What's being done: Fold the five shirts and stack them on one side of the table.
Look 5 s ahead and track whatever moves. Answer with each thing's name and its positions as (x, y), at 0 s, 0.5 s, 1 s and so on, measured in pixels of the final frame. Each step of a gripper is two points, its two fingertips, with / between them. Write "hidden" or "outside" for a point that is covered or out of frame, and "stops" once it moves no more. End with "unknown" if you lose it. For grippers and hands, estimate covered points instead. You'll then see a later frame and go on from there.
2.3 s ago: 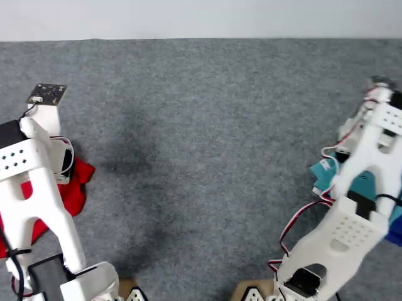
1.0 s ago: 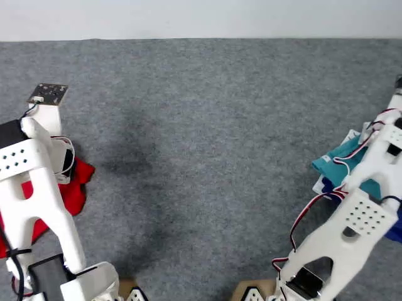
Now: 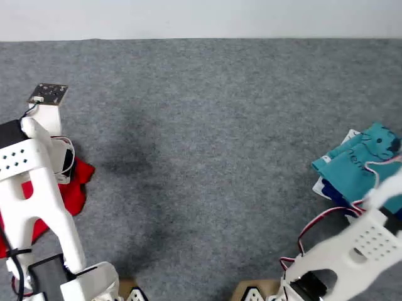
red shirt: (39, 191) (39, 191) (39, 191) (39, 191) (39, 191) (39, 191) (39, 191) (39, 191) (39, 191) (39, 191) (83, 182)
left gripper: (65, 176)/(58, 176) (65, 176)/(58, 176) (65, 176)/(58, 176) (67, 175)/(59, 175) (75, 175)/(67, 174) (83, 174)/(75, 172) (81, 172)/(74, 170) (72, 163)/(65, 162) (36, 181)/(20, 176) (35, 176)/(14, 166) (56, 166)/(36, 158)
right gripper: outside outside outside outside outside (313, 164)/(320, 166) (317, 158)/(324, 159) (299, 162)/(306, 162) (296, 175)/(303, 175) (296, 175)/(303, 175) (300, 176)/(307, 176)

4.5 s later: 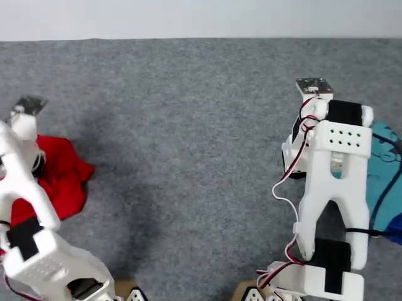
red shirt: (39, 191) (83, 182) (128, 174) (172, 166) (172, 166) (172, 166) (170, 164) (149, 168) (125, 180) (127, 184) (126, 184)
left gripper: (35, 176)/(14, 166) (56, 166)/(36, 158) (77, 156)/(58, 149) (98, 145)/(80, 140) (125, 148)/(112, 143) (152, 150)/(144, 146) (140, 136)/(134, 132) (61, 126)/(56, 125) (13, 149)/(3, 149) (41, 148)/(24, 145) (132, 175)/(115, 163)
right gripper: (296, 175)/(303, 175) (300, 176)/(307, 176) (304, 177)/(311, 177) (308, 177)/(315, 178) (305, 181)/(312, 182) (302, 185)/(309, 185) (300, 187)/(307, 187) (287, 186)/(294, 186) (267, 185)/(274, 183) (273, 181)/(280, 179) (307, 177)/(314, 177)

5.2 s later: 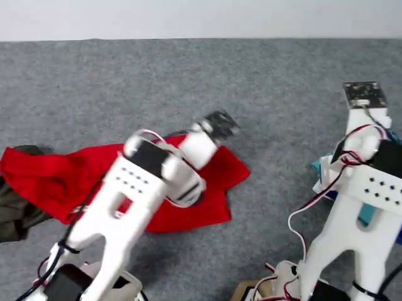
red shirt: (126, 184) (126, 184) (126, 184) (124, 183) (120, 178) (114, 177) (112, 181) (111, 183) (111, 184) (111, 185) (107, 184)
left gripper: (186, 198)/(171, 182) (210, 219)/(199, 202) (211, 216)/(206, 207) (207, 203)/(204, 199) (155, 170)/(151, 166) (73, 152)/(67, 150) (37, 164)/(32, 163) (35, 177)/(30, 176) (35, 182)/(29, 182) (35, 184)/(30, 183) (32, 179)/(26, 178)
right gripper: (329, 177)/(335, 177) (330, 181)/(337, 181) (330, 181)/(337, 181) (330, 181)/(337, 181) (326, 178)/(334, 178) (291, 178)/(302, 174) (235, 194)/(248, 182) (194, 223)/(202, 205) (179, 232)/(185, 214) (178, 227)/(182, 218) (177, 207)/(180, 202)

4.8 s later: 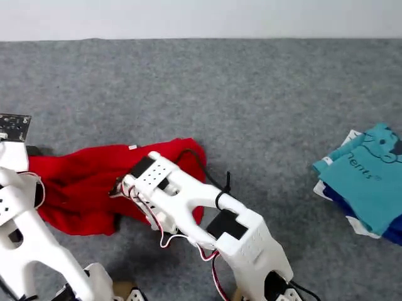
red shirt: (111, 185) (104, 182) (99, 157) (128, 170) (147, 182) (162, 187) (174, 171) (176, 151) (177, 138) (178, 159) (181, 170)
left gripper: (36, 184)/(30, 184) (28, 172)/(22, 172) (21, 107)/(15, 107) outside (4, 91)/(0, 92) (63, 93)/(58, 93) (109, 73)/(103, 72) (113, 52)/(107, 51) (112, 41)/(107, 40) (116, 99)/(111, 96) (118, 147)/(113, 143)
right gripper: (178, 225)/(180, 220) (175, 187)/(179, 182) (231, 107)/(236, 103) (292, 112)/(306, 102) (311, 119)/(324, 110) (273, 125)/(280, 121) (260, 100)/(265, 96) (258, 75)/(264, 72) (257, 65)/(263, 61) (269, 106)/(274, 102) (281, 134)/(285, 130)

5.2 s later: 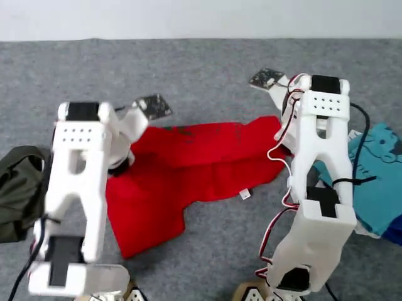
left gripper: (116, 167)/(112, 162) (114, 200)/(109, 191) (107, 208)/(96, 193) (120, 170)/(104, 159) (120, 164)/(104, 156) (118, 161)/(101, 154) (105, 155)/(88, 148) (41, 171)/(25, 167) (17, 191)/(2, 191) (14, 195)/(4, 196) (11, 197)/(3, 198)
right gripper: (285, 144)/(289, 139) (287, 153)/(293, 145) (287, 149)/(299, 136) (265, 130)/(282, 120) (262, 129)/(279, 121) (265, 121)/(282, 112) (257, 113)/(275, 103) (232, 128)/(247, 115) (196, 196)/(203, 177) (176, 235)/(175, 214) (169, 238)/(167, 223)

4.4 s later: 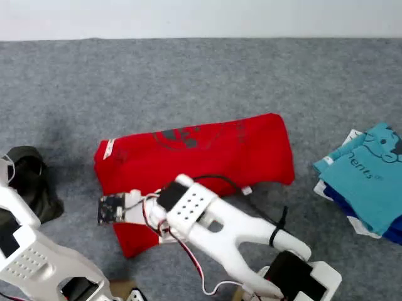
red shirt: (184, 172) (184, 172) (184, 172) (184, 173) (185, 173) (188, 168) (190, 163) (190, 164) (190, 164) (192, 161) (195, 157)
left gripper: (14, 194)/(4, 195) (12, 197)/(3, 197) (9, 199)/(2, 200) stops
right gripper: (177, 234)/(177, 213) (170, 238)/(169, 221) (163, 242)/(160, 230) (156, 243)/(153, 236) (153, 226)/(152, 221) (155, 189)/(155, 184) (158, 157)/(161, 149) (165, 162)/(170, 149) (172, 203)/(177, 187) (161, 202)/(166, 190) (149, 169)/(153, 159)

